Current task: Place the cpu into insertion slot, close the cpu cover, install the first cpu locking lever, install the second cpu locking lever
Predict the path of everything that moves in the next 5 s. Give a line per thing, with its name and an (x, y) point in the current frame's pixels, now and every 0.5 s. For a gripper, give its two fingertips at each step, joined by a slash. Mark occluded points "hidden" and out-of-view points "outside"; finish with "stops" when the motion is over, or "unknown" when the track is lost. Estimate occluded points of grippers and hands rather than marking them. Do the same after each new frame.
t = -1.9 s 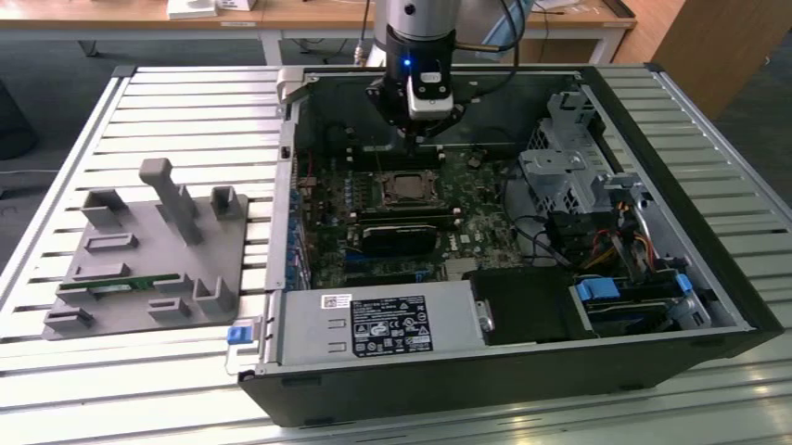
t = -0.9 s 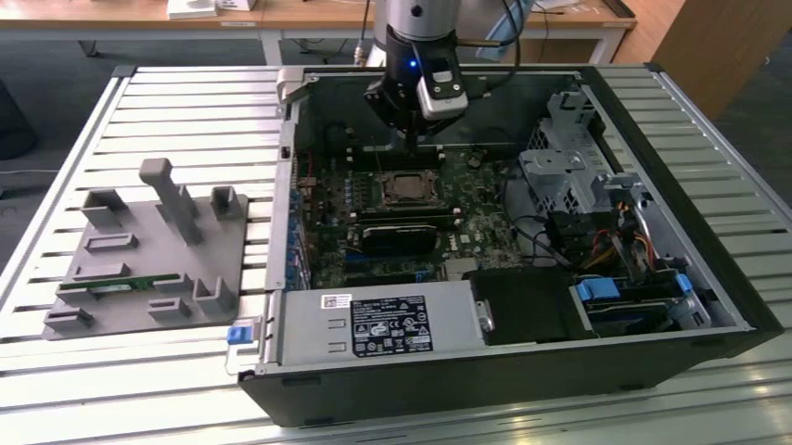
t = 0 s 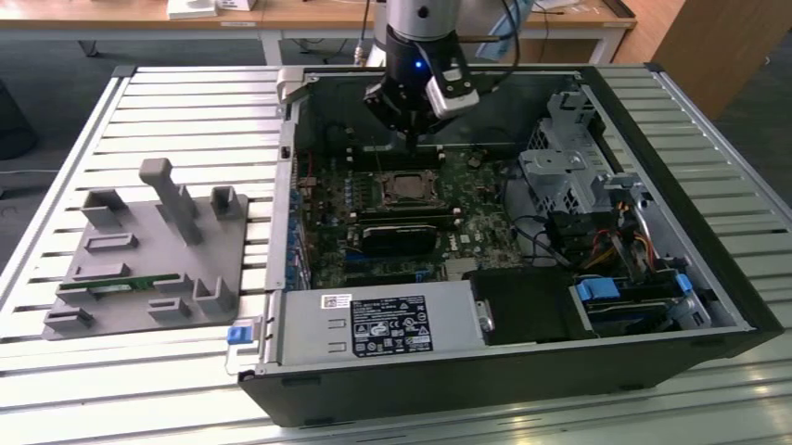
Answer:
gripper: (410, 159)/(409, 159) (409, 159)/(409, 159) (409, 159)/(409, 159) (409, 159)/(408, 159) (407, 159)/(407, 159) (404, 160)/(403, 160) (397, 160)/(396, 160) (393, 160)/(393, 160) (388, 161)/(388, 161) (382, 161)/(381, 161) (378, 161)/(378, 161)

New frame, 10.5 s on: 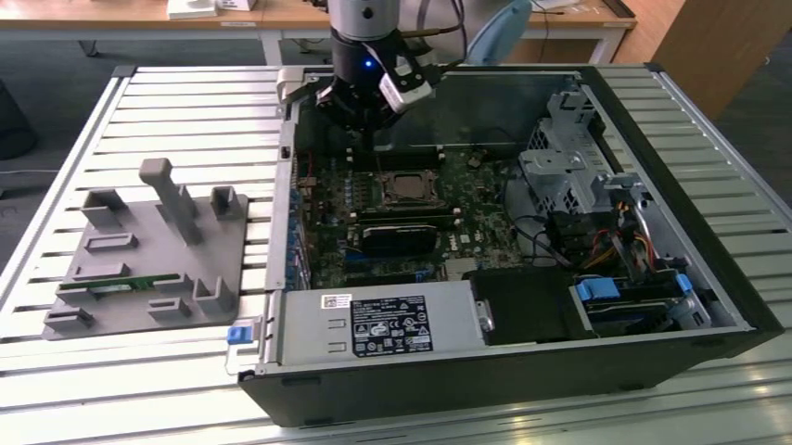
metal cpu locking lever: (377, 161) (379, 160) (380, 159) (381, 159) (382, 159) (383, 159) (385, 158) (397, 162) stops
gripper: (367, 156)/(367, 156) (371, 156)/(371, 156) (373, 156)/(373, 156) (376, 156)/(375, 156) (378, 156)/(377, 156) (379, 156)/(379, 156) stops

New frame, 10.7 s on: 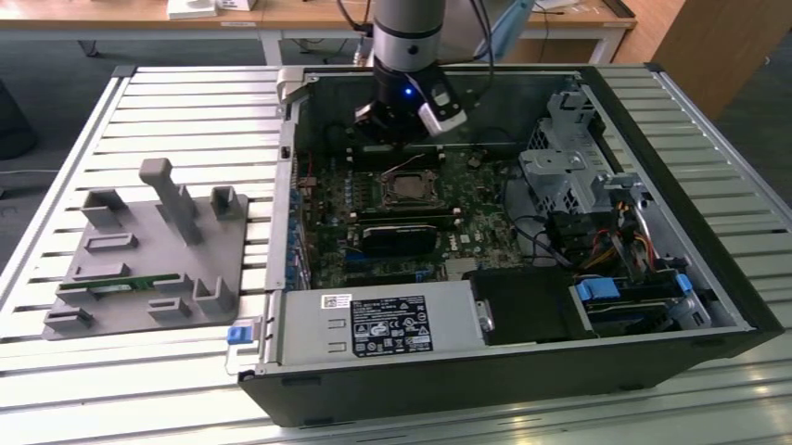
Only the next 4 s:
gripper: (395, 165)/(395, 165) (399, 165)/(398, 165) (401, 164)/(401, 164) (405, 164)/(405, 164) (410, 165)/(410, 165) (414, 165)/(413, 165) stops

